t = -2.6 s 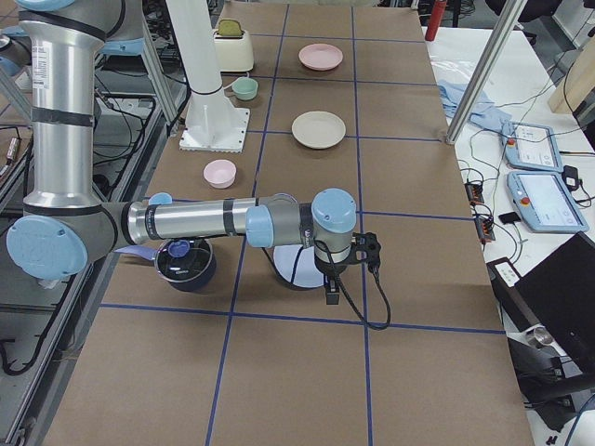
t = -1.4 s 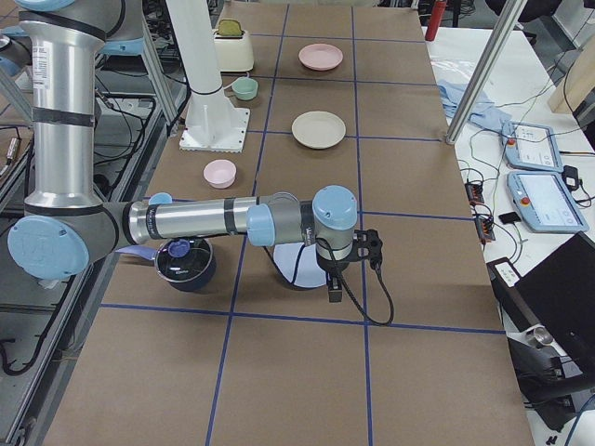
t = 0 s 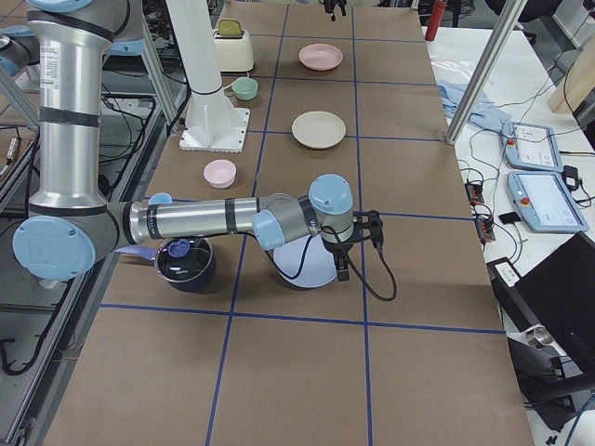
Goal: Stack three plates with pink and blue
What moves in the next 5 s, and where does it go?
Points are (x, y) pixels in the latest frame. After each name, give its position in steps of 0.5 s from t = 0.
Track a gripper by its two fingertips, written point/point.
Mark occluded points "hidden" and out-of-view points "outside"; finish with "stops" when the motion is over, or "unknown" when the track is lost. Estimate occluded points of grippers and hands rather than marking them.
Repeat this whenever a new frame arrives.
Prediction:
pink plate: (321, 57) (321, 57) (321, 57) (321, 58) (321, 60) (323, 63) (328, 67) (331, 74) (325, 97) (321, 113) (319, 126)
robot's left gripper: (341, 25)/(332, 30) (335, 41)/(328, 46) (331, 51)/(326, 57) (329, 56)/(326, 59) (328, 58)/(328, 58) (330, 56)/(329, 57) (337, 55)/(336, 56) (339, 70)/(339, 70) (329, 97)/(329, 97) (327, 109)/(327, 110) (322, 113)/(321, 115)

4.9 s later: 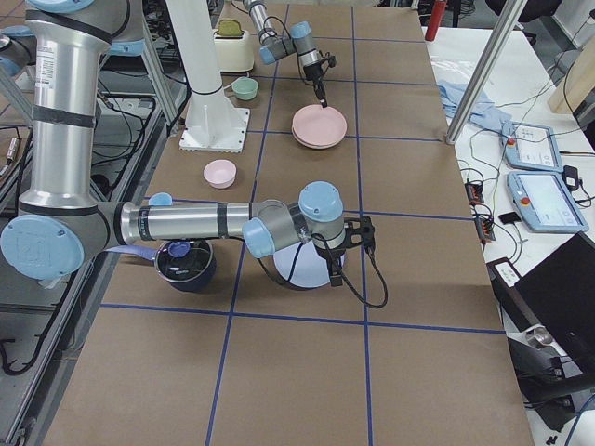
light blue plate: (309, 256) (309, 256) (309, 256) (309, 256) (309, 256) (309, 256) (310, 253) (314, 242) (323, 198) (332, 153) (336, 122)
robot's left gripper: (323, 113)/(323, 113) (321, 109)/(319, 113) (334, 83)/(327, 88) (344, 56)/(334, 63) stops
robot's right gripper: (334, 251)/(338, 281) (334, 251)/(338, 281) (332, 250)/(334, 279) (314, 259)/(313, 287) (306, 269)/(305, 296) (305, 274)/(304, 295) (306, 282)/(305, 292) (318, 265)/(318, 268) (342, 216)/(342, 218) (342, 167)/(341, 168) (324, 137)/(324, 138)

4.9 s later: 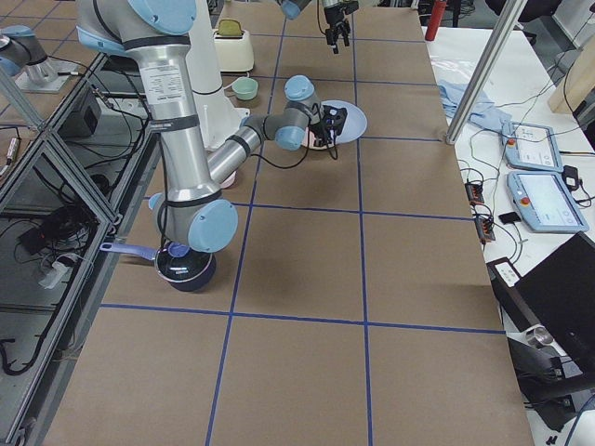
light blue plate: (338, 122) (331, 124) (324, 126) (318, 127) stops
robot's left gripper: (345, 53)/(335, 60) (345, 53)/(335, 60) (345, 53)/(335, 60) (345, 52)/(335, 59) (352, 39)/(341, 47) (360, 7)/(348, 16) outside/(340, 1) outside stops
robot's right gripper: (329, 143)/(329, 144) (316, 134)/(315, 135) (315, 132)/(312, 142) (329, 126)/(323, 144) (363, 139)/(362, 159) (367, 193)/(375, 216) (331, 263)/(337, 293) (312, 281)/(315, 313) (314, 278)/(318, 310) (316, 275)/(320, 306) (317, 274)/(321, 306)

